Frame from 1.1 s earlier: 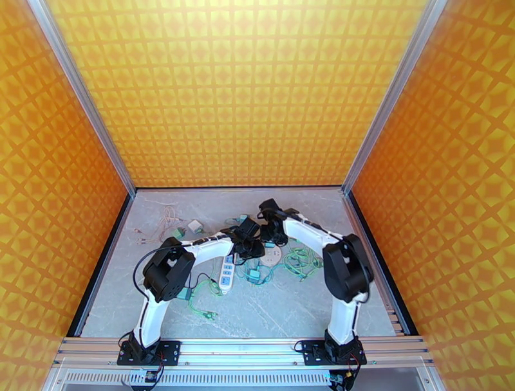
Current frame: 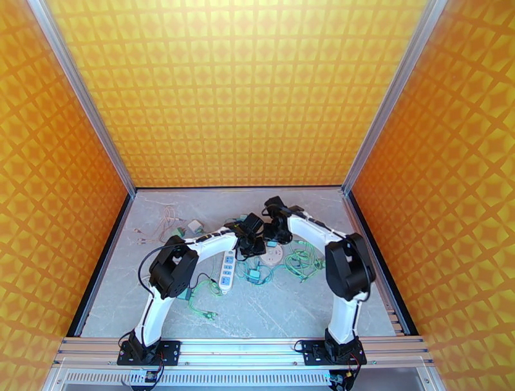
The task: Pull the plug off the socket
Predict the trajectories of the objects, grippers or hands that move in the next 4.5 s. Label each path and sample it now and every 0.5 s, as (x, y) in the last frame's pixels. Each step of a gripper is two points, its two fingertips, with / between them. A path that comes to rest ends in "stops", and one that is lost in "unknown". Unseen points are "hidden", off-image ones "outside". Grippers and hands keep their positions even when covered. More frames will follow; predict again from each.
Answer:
teal charger plug: (272, 241) (274, 244) (272, 240) (273, 238) (278, 230) (284, 221) (290, 211) stops
left gripper: (262, 256)/(264, 250) (262, 256)/(264, 250) (262, 254)/(264, 249) (263, 254)/(265, 248) (246, 248)/(247, 242) (224, 242)/(224, 235) (203, 235)/(201, 228) (194, 240)/(193, 233) (185, 245)/(184, 238) (175, 249)/(175, 244)
right gripper: (267, 241)/(278, 243) (269, 244)/(279, 245) (267, 240)/(278, 241) (268, 238)/(278, 241) (273, 230)/(282, 230) (279, 222)/(286, 218) (286, 213)/(291, 205) (289, 225)/(293, 217) (293, 237)/(295, 230) (297, 249)/(297, 242)

